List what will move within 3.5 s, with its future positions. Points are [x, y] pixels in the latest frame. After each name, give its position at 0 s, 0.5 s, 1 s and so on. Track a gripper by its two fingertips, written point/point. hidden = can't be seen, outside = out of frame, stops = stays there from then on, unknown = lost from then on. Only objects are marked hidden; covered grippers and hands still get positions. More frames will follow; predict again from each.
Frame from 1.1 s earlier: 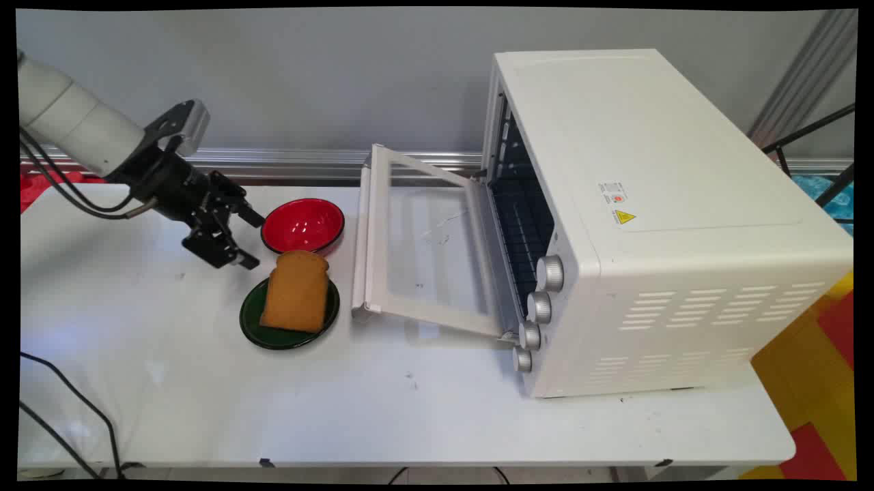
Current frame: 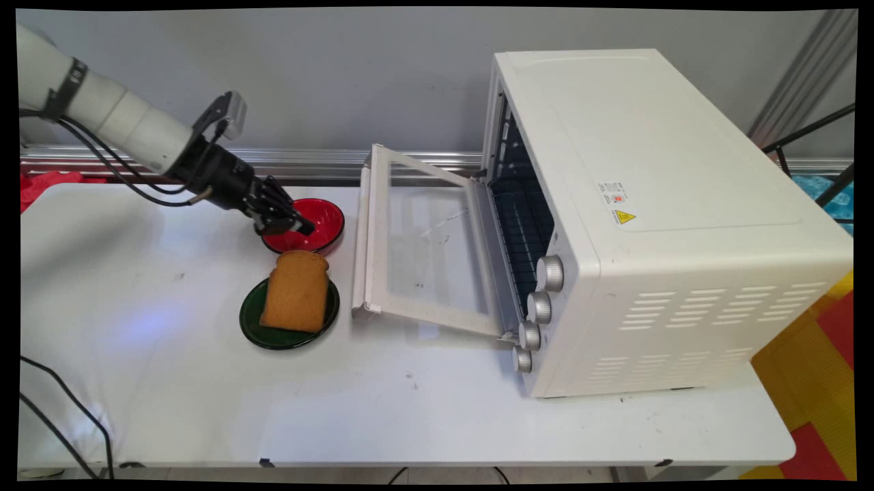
white oven door with glass window: [427, 245] [427, 245] [428, 245] [431, 239] [440, 229] [454, 221] [469, 212] [477, 207]
black robot gripper: [313, 226]/[309, 232] [331, 233]/[328, 238] [350, 238]/[347, 243] [366, 227]/[363, 234] [377, 211]/[375, 218] [399, 198]/[397, 205] [420, 185]/[419, 192] [432, 179]/[430, 185]

